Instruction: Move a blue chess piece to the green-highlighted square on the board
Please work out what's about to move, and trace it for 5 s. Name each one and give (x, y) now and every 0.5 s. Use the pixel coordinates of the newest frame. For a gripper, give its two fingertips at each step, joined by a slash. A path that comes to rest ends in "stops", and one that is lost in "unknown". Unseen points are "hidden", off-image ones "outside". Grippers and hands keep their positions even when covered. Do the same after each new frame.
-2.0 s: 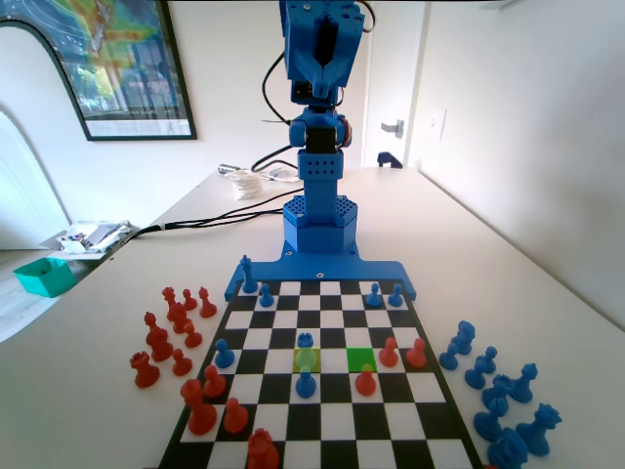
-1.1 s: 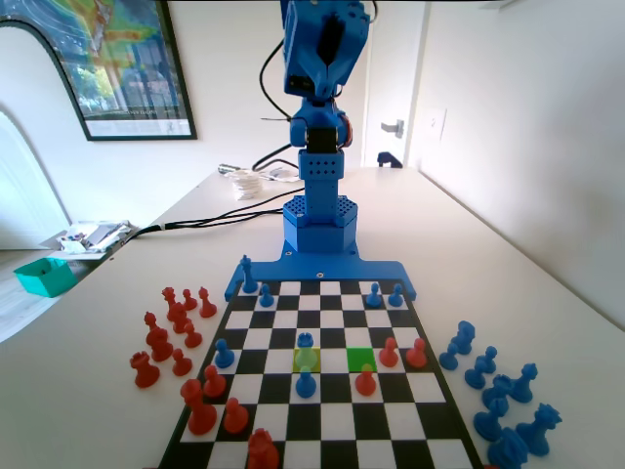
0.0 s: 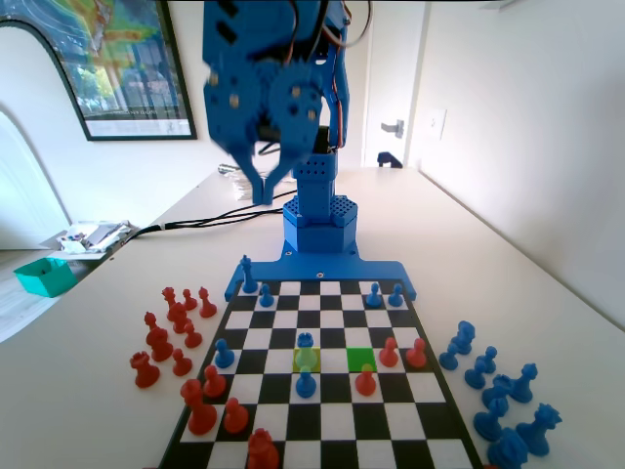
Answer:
blue rook: (306, 353) (306, 353) (306, 353) (306, 353) (306, 353) (306, 353) (306, 353) (305, 355) (309, 347) (328, 334) (349, 337)
gripper: (251, 237)/(251, 237) (282, 299)/(291, 299) (285, 349)/(308, 348) (294, 361)/(318, 360) (300, 367)/(322, 365) (297, 377)/(319, 375) (296, 382)/(313, 381) (297, 381)/(308, 380) (297, 382)/(304, 381) (318, 357)/(324, 357) (343, 359)/(350, 358)

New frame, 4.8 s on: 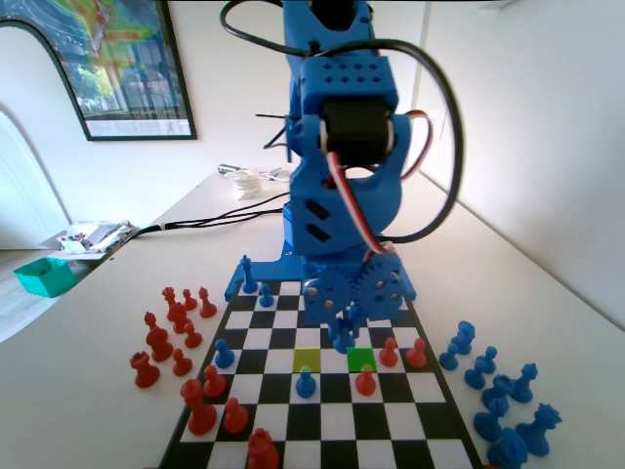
blue rook: (345, 334) (357, 341) (361, 347) (361, 352) stops
gripper: (334, 357)/(340, 357) (353, 364)/(359, 363) (352, 371)/(359, 370) (351, 374)/(369, 372) (342, 372)/(371, 370) (364, 358)/(398, 357) (362, 242)/(362, 242) (330, 140)/(330, 140) (316, 134)/(316, 134) (314, 128)/(314, 128) (312, 119)/(312, 119)

